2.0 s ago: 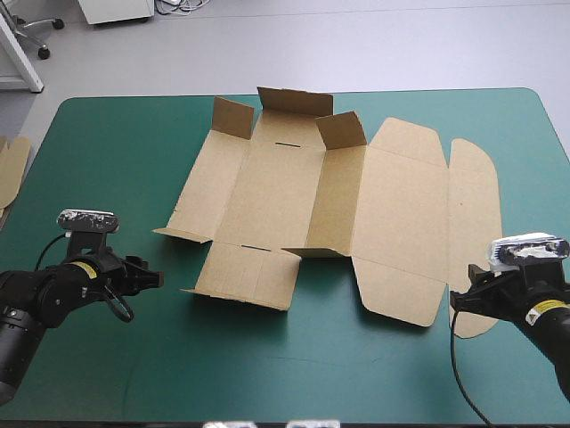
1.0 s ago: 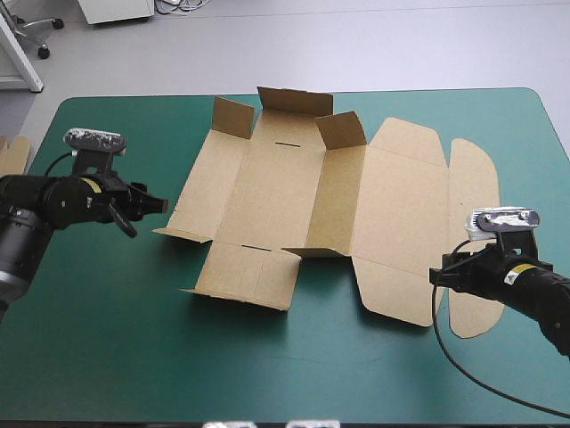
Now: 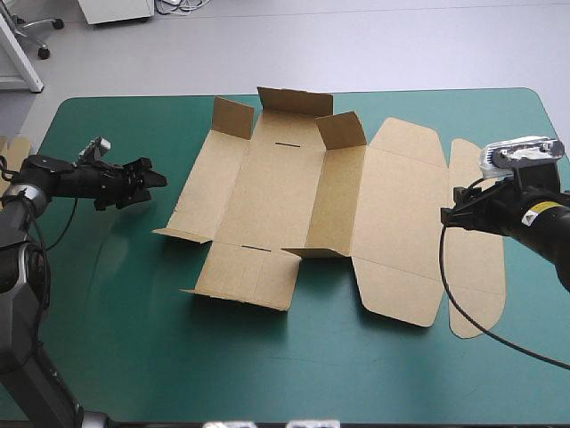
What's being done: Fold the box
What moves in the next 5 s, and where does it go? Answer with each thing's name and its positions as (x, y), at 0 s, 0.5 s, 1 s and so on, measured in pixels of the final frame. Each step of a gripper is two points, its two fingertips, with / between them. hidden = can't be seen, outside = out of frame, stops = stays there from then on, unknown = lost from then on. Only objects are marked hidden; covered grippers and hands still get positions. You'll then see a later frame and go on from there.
brown cardboard box: (340, 214) (340, 214) (341, 214) (339, 215) (329, 225) (318, 235) (306, 248) (294, 262) (281, 277) (274, 284) (275, 285)
left gripper: (167, 182)/(151, 197) (192, 183)/(178, 197) (208, 180)/(197, 189) (214, 174)/(208, 178) (209, 168)/(204, 171) (205, 162)/(200, 165) (209, 164)/(206, 165) (220, 171)/(217, 170) (230, 178)/(228, 175) (253, 189)/(252, 184) (259, 182)/(258, 177)
right gripper: (456, 192)/(460, 190) (456, 191)/(460, 189) (456, 191)/(460, 189) (456, 193)/(460, 191) (456, 193)/(460, 191) (456, 193)/(460, 191) (458, 195)/(462, 193) (462, 198)/(465, 196) (465, 201)/(469, 199) (468, 208)/(471, 206) (461, 185)/(465, 182)

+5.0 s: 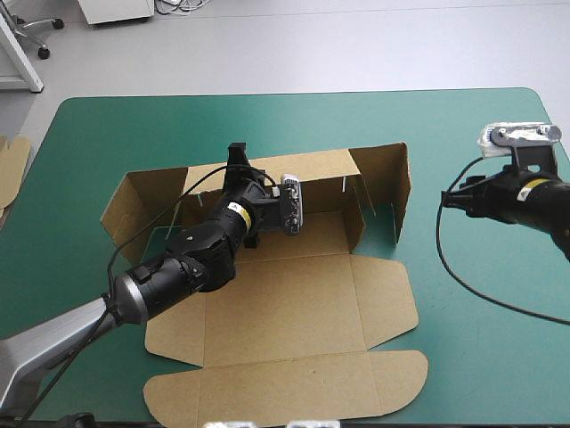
brown cardboard box: (274, 284) (285, 287) stops
left gripper: (258, 182)/(257, 177) (271, 179)/(272, 174) (273, 180)/(274, 174) stops
right gripper: (462, 187)/(466, 185) (445, 136)/(447, 133) (428, 145)/(429, 142) (411, 155)/(412, 152) (397, 165)/(399, 161) (389, 176)/(391, 173) (382, 190)/(384, 186) (377, 203)/(379, 198) (373, 203)/(375, 199) (371, 217)/(372, 213) (400, 212)/(400, 208)

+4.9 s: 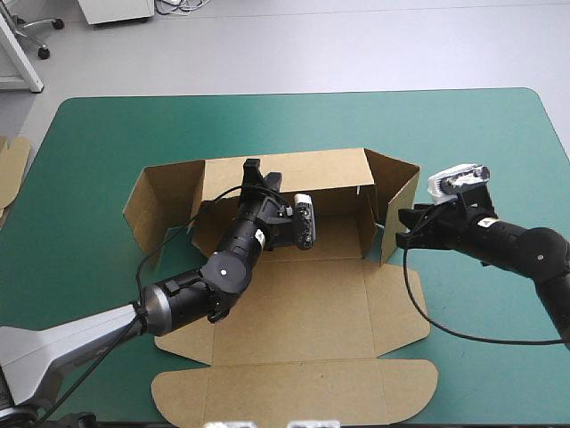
right gripper: (399, 216)/(400, 211) (404, 184)/(405, 180) (408, 152)/(410, 149) (398, 171)/(400, 168) (386, 196)/(387, 193) (374, 219)/(374, 214) (370, 220)/(370, 215) (358, 224)/(358, 219) (345, 219)/(346, 214) (343, 209)/(356, 200) (352, 205)/(362, 198)

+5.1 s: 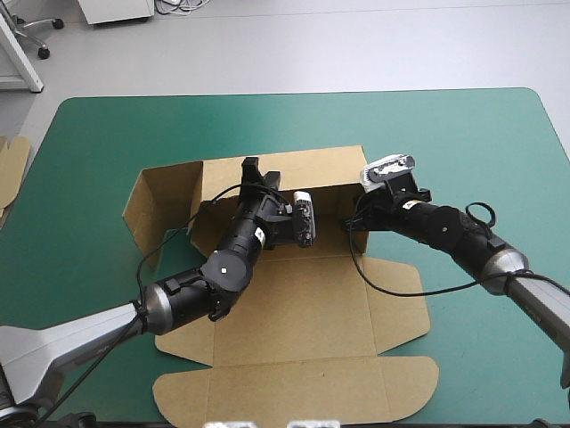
brown cardboard box: (282, 287) (282, 291) (293, 287) (300, 285) (301, 285) (307, 284) (316, 281) (326, 279) (329, 278) (331, 277) (330, 272)
left gripper: (275, 178)/(276, 173) (280, 185)/(283, 175) (310, 197)/(307, 177) (333, 145)/(325, 126) (214, 49)/(203, 33) (146, 55)/(134, 43) (108, 120)/(95, 111) (69, 185)/(56, 178) (72, 196)/(62, 193) (80, 201)/(75, 201) (80, 201)/(75, 201)
right gripper: (354, 204)/(362, 198) (354, 204)/(360, 199) (365, 202)/(370, 198) (373, 199)/(379, 195) (374, 199)/(379, 195) (379, 195)/(385, 192) (387, 189)/(393, 186) (395, 183)/(401, 180) (395, 179)/(400, 177) (392, 175)/(399, 174) (383, 169)/(404, 167)

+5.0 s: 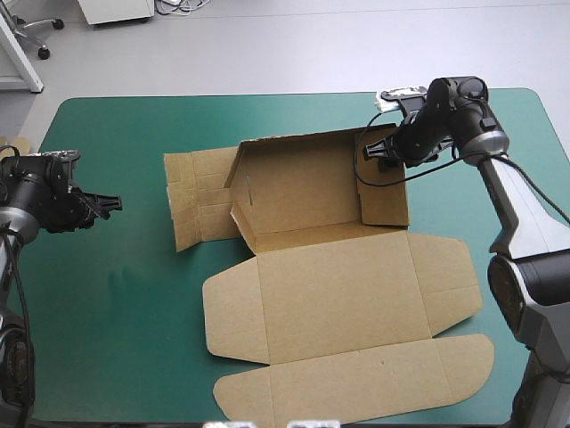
brown cardboard box: (330, 272) (330, 272) (331, 272) (331, 265) (327, 259) (325, 257) (325, 257) (325, 257) (325, 257) (331, 257) (351, 237)
left gripper: (80, 201)/(75, 201) (80, 201)/(75, 201) (82, 201)/(77, 201) (83, 201)/(78, 201) (85, 201)/(80, 201) (86, 201)/(81, 201) (86, 201)/(81, 201) (86, 201)/(81, 201) (87, 201)/(82, 201) (90, 203)/(85, 203) (101, 200)/(96, 201)
right gripper: (381, 170)/(403, 169) (420, 134)/(429, 133) (399, 207)/(403, 205) (381, 189)/(385, 188) (382, 172)/(387, 170) (386, 136)/(391, 135) (379, 116)/(388, 116) (365, 138)/(384, 138) (358, 163)/(385, 159) (371, 164)/(384, 161) (403, 138)/(410, 137)

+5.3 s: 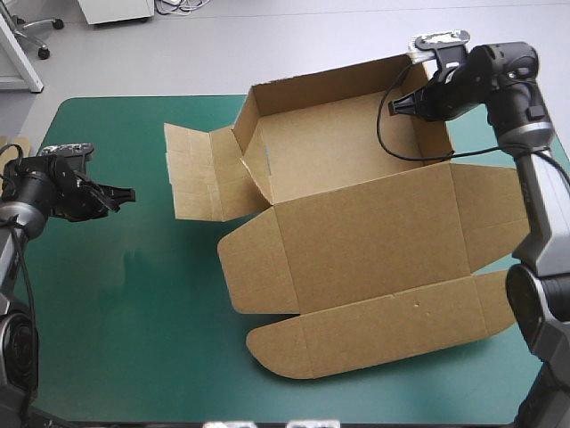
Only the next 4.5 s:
brown cardboard box: (365, 220) (370, 232) (377, 240) (390, 237) (392, 237) (391, 236) (379, 236) (356, 240) (339, 247) (331, 253)
left gripper: (109, 198)/(104, 200) (175, 194)/(171, 197) (237, 188)/(235, 191) (274, 166)/(272, 170) (283, 134)/(283, 140) (290, 141)/(289, 147) (288, 154)/(286, 160) (281, 158)/(275, 164) (267, 161)/(254, 165) (259, 169)/(237, 167)
right gripper: (426, 117)/(432, 115) (438, 131)/(444, 129) (450, 141)/(456, 140) (459, 139)/(465, 138) (460, 139)/(466, 138) (459, 139)/(465, 138) (447, 140)/(453, 139) (426, 145)/(432, 145) (412, 153)/(418, 152) (404, 161)/(411, 160)

